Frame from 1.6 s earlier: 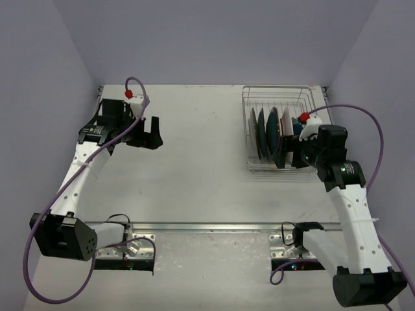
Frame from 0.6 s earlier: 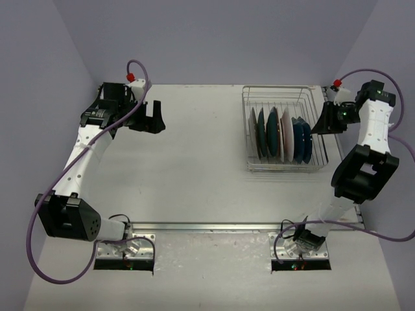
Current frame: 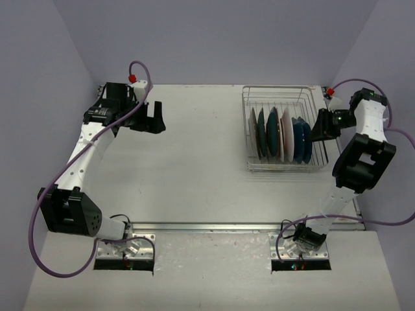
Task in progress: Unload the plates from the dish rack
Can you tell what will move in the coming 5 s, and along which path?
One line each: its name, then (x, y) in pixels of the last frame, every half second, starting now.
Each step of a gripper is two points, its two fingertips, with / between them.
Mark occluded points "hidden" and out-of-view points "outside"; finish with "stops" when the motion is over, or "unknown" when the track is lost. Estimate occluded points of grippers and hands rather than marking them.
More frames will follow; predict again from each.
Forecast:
dark blue leaf-shaped plate: (305, 140) (307, 135) (309, 131) (319, 118) (309, 114) (253, 137) (215, 156) (205, 163) (201, 152) (193, 129) (187, 108)
robot's left gripper: (146, 123)/(165, 129) (146, 124)/(166, 130) (147, 126)/(166, 131) (149, 125)/(168, 130) (149, 115)/(168, 119) (155, 97)/(171, 108) (187, 133)/(196, 145) (188, 148)/(196, 156) (192, 157)/(192, 157) (176, 121)/(176, 121) (176, 110)/(176, 110)
robot's right gripper: (308, 139)/(312, 140) (303, 139)/(304, 139) (310, 132)/(310, 132) (315, 126)/(315, 127) (316, 107)/(316, 107) (255, 141)/(255, 141) (232, 168)/(232, 168) (221, 170)/(221, 170) (222, 173)/(218, 171) (236, 160)/(231, 138) (275, 157)/(294, 138)

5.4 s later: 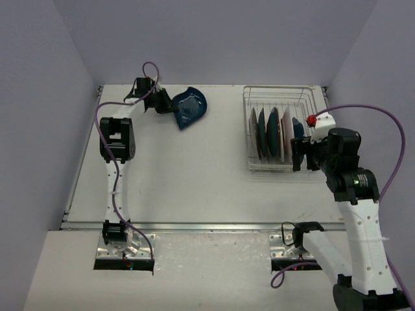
dark blue leaf-shaped plate: (298, 141) (298, 141) (298, 141) (298, 141) (298, 141) (300, 140) (309, 122) (278, 115) (236, 142) (220, 171) (213, 172)
robot's left gripper: (179, 110)/(179, 110) (172, 113)/(178, 108) (149, 87)/(162, 85) (140, 88)/(156, 90) (133, 97)/(151, 99) (132, 100)/(151, 102) (133, 106)/(153, 105) (140, 104)/(158, 103) (148, 101)/(161, 105) (187, 140)/(195, 147) (195, 158)/(201, 164)
robot's right gripper: (294, 155)/(320, 150) (291, 150)/(310, 153) (300, 133)/(312, 134) (303, 128)/(312, 129) (293, 138)/(297, 139) (297, 141)/(297, 141) (308, 124)/(308, 125) (305, 116)/(305, 116) (253, 154)/(253, 153) (236, 178)/(236, 178) (230, 173)/(230, 173)

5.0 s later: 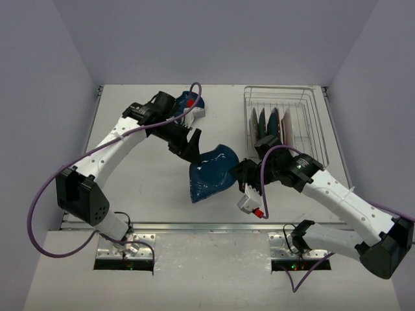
dark blue leaf-shaped plate: (213, 172) (211, 170) (207, 168) (193, 126) (176, 101) (184, 101) (186, 102) (186, 107) stops
robot's left gripper: (195, 158)/(201, 164) (198, 166)/(201, 168) (194, 162)/(194, 162) (178, 125)/(178, 124) (163, 103)/(164, 103) (174, 101)/(174, 101) (173, 104)/(173, 103) (172, 105)/(175, 103) (154, 82)/(170, 80) (127, 71)/(151, 78) (130, 93)/(152, 98)
robot's right gripper: (230, 173)/(230, 173) (229, 172)/(228, 171) (227, 172)/(223, 169) (232, 161)/(219, 148) (250, 159)/(252, 135) (261, 159)/(272, 136) (263, 156)/(275, 133) (263, 156)/(275, 133) (277, 131)/(300, 120) (285, 128)/(300, 128) (284, 131)/(291, 131)

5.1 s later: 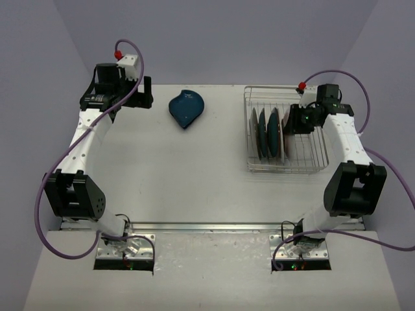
red and teal floral plate: (289, 134) (294, 131) (273, 121) (234, 107) (213, 132) (197, 158) (197, 156) (193, 152) (182, 150) (153, 139) (134, 129)
robot's left gripper: (130, 95)/(152, 100) (133, 100)/(154, 104) (137, 98)/(158, 101) (150, 92)/(164, 93) (158, 106)/(165, 105) (178, 141)/(185, 141) (173, 135)/(181, 135) (177, 142)/(182, 142) (172, 146)/(172, 146) (125, 137)/(125, 136) (123, 134)/(124, 133)
robot's right gripper: (284, 132)/(289, 132) (293, 130)/(293, 130) (300, 105)/(301, 105) (257, 111)/(257, 110) (222, 160)/(221, 159) (212, 165)/(212, 165) (214, 164)/(213, 164) (210, 160)/(210, 160) (206, 159)/(202, 154) (213, 150)/(207, 137) (222, 150)/(216, 134)

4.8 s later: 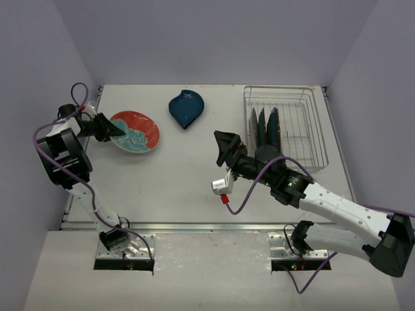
red and teal floral plate: (134, 132) (136, 124) (138, 117) stops
robot's left gripper: (124, 134)/(124, 133) (127, 127)/(128, 126) (126, 121)/(129, 119) (121, 126)/(130, 120) (110, 130)/(125, 122) (114, 103)/(134, 105) (130, 112)/(150, 119) (130, 113)/(149, 120) stops
robot's right gripper: (220, 149)/(214, 134) (227, 149)/(224, 129) (232, 143)/(233, 121) (234, 144)/(234, 121) (237, 142)/(244, 118) (272, 124)/(295, 114) (282, 131)/(296, 129) (283, 132)/(293, 130) (284, 132)/(294, 130) (282, 134)/(291, 132) (281, 134)/(289, 132)

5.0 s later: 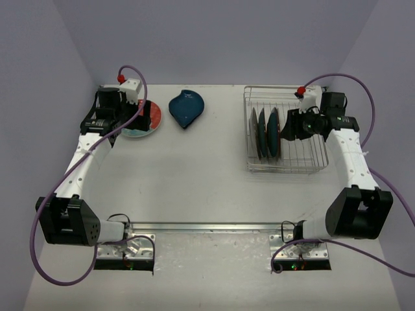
red and teal floral plate: (280, 135) (280, 135) (281, 135) (284, 134) (292, 128) (274, 99) (230, 133) (198, 155) (190, 154) (163, 137) (130, 113)
robot's left gripper: (131, 115)/(151, 121) (131, 116)/(150, 121) (130, 116)/(150, 121) (131, 118)/(152, 123) (131, 119)/(153, 123) (142, 110)/(162, 113) (155, 106)/(169, 108) (171, 143)/(178, 143) (175, 154)/(177, 154) (161, 144)/(162, 144) (121, 121)/(121, 120)
robot's right gripper: (281, 134)/(290, 132) (278, 134)/(286, 132) (276, 134)/(284, 134) (279, 134)/(282, 133) (289, 126)/(291, 126) (296, 104)/(298, 103) (232, 141)/(231, 138) (210, 164)/(209, 162) (203, 161)/(202, 159) (205, 156)/(197, 145) (217, 145)/(216, 122)

